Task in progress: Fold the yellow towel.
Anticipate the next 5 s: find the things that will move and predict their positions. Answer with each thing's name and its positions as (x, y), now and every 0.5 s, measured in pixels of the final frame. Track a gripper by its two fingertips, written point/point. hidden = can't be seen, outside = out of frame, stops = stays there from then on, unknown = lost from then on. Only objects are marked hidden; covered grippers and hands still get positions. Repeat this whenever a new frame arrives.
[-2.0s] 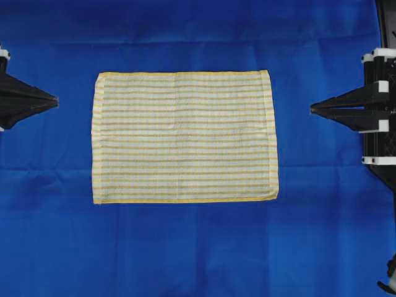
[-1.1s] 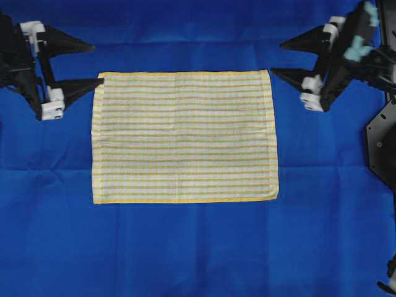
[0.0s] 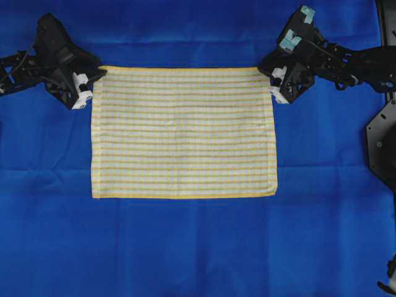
yellow striped towel: (184, 132) (183, 128) (183, 124) (183, 125) (183, 144) (183, 149) (182, 155) (182, 157) stops
robot's left gripper: (96, 62)/(104, 74) (101, 66)/(103, 69) (103, 56)/(105, 59) (106, 67)/(108, 70) (96, 102)/(97, 106) (93, 145)/(93, 149) (93, 151)/(93, 155) (94, 155)/(92, 167) (99, 141)/(97, 168) (100, 112)/(102, 139) (95, 110)/(100, 138)
robot's right gripper: (261, 69)/(269, 58) (264, 65)/(267, 62) (265, 56)/(268, 53) (268, 64)/(271, 60) (275, 98)/(277, 94) (273, 141)/(274, 136) (271, 160)/(271, 155) (271, 172)/(271, 167) (266, 182)/(269, 148) (264, 142)/(275, 113) (260, 138)/(273, 111)

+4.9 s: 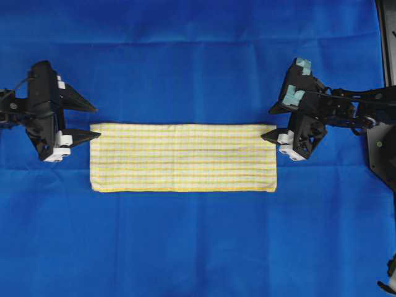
yellow striped towel: (183, 158) (183, 158) (183, 154) (184, 148) (186, 123) (186, 115) (199, 110) (212, 113) (226, 116) (240, 118) (257, 114)
robot's left gripper: (94, 109)/(98, 136) (98, 111)/(103, 136) (101, 126)/(101, 130) (98, 123)/(99, 127) (89, 110)/(90, 114) (92, 112)/(92, 117) (123, 154)/(122, 158) (186, 186)/(185, 190) (245, 198)/(244, 202) (256, 200)/(255, 205) (280, 201)/(279, 206)
robot's right gripper: (262, 138)/(274, 111) (261, 136)/(271, 113) (266, 126)/(267, 122) (269, 114)/(271, 110) (282, 109)/(283, 105) (275, 100)/(277, 96) (258, 57)/(261, 53) (243, 23)/(245, 19) (233, 13)/(236, 9) (233, 13)/(236, 9) (247, 9)/(250, 5)

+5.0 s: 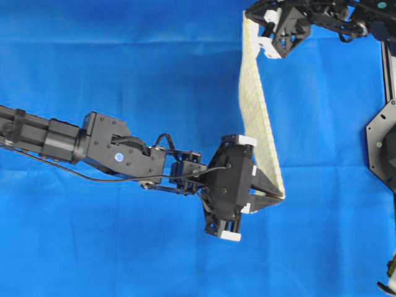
yellow striped towel: (258, 113) (247, 105) (219, 104) (205, 110) (199, 115) (193, 120) (187, 124) (187, 124) (187, 124) (187, 124) (186, 119)
robot's left gripper: (282, 201)/(281, 206) (272, 200)/(271, 205) (225, 193)/(224, 197) (203, 194)/(203, 199) (203, 189)/(197, 219) (189, 151)/(186, 183) (176, 120)/(175, 150) (168, 64)/(174, 92) (159, 38)/(171, 65) (155, 27)/(170, 51) (164, 36)/(167, 40)
robot's right gripper: (248, 9)/(251, 5) (246, 13)/(249, 9) (196, 16)/(199, 12) (185, 18)/(188, 14) (177, 33)/(192, 9) (203, 40)/(218, 14) (225, 51)/(239, 24) (212, 36)/(228, 12) (208, 37)/(224, 16) (206, 45)/(221, 25) (212, 41)/(215, 36)

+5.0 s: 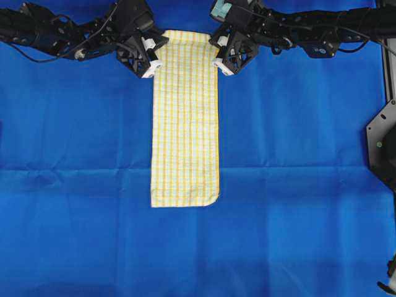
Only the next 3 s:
yellow striped towel: (186, 119) (186, 119) (186, 117) (186, 132) (186, 151) (186, 158) (186, 159)
robot's left gripper: (164, 36)/(167, 40) (164, 37)/(166, 40) (165, 32)/(167, 35) (165, 71)/(166, 76) (164, 141)/(164, 145) (164, 176)/(163, 181) (163, 177)/(162, 183)
robot's right gripper: (212, 41)/(215, 36) (211, 38)/(215, 33) (212, 31)/(216, 26) (214, 70)/(217, 65) (214, 133)/(216, 127) (216, 170)/(216, 163) (212, 172)/(213, 166)

